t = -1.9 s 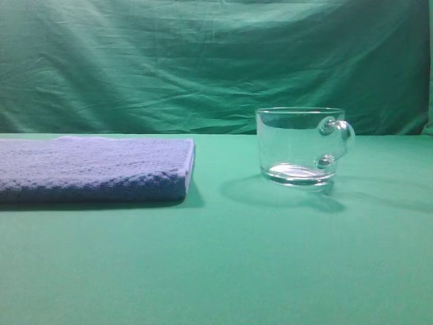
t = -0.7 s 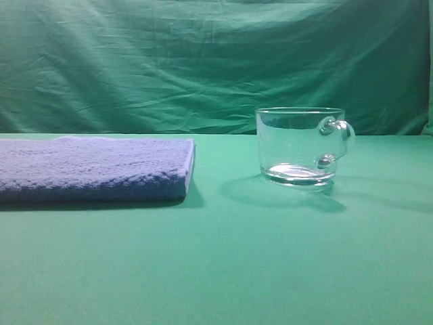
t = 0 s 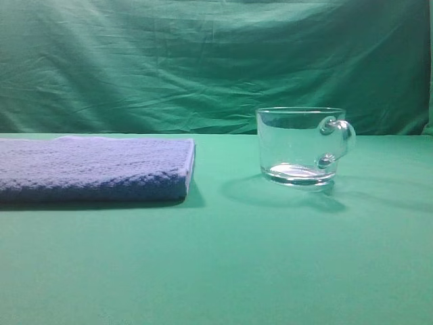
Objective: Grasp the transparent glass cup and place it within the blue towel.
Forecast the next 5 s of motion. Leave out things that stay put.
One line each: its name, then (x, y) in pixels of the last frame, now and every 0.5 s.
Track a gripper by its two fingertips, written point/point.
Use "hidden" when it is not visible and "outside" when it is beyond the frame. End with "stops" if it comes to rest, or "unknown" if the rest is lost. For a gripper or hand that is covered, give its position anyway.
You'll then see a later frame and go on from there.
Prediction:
transparent glass cup: (302, 146) (302, 146) (302, 146) (302, 146) (302, 146) (302, 146) (302, 146) (277, 122) (236, 83) (194, 44) (118, 63)
black robot gripper: outside outside outside outside (358, 61)/(414, 70) (337, 120)/(395, 121) (314, 173)/(368, 166) (287, 150)/(330, 144) (253, 99)/(282, 96) (219, 48)/(234, 49) (145, 69)/(158, 69)

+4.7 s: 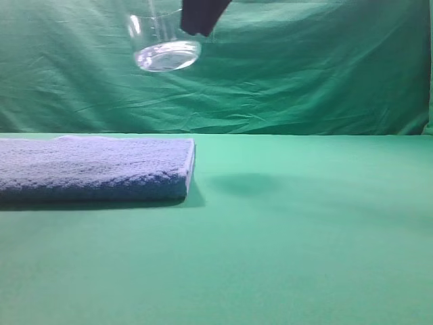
transparent glass cup: (162, 32) (83, 88) (37, 124) (39, 128) stops
black robot gripper: (191, 32)/(202, 33) (110, 99)/(123, 98) (62, 116)/(85, 114) (64, 60)/(107, 58) outside outside outside outside outside outside outside

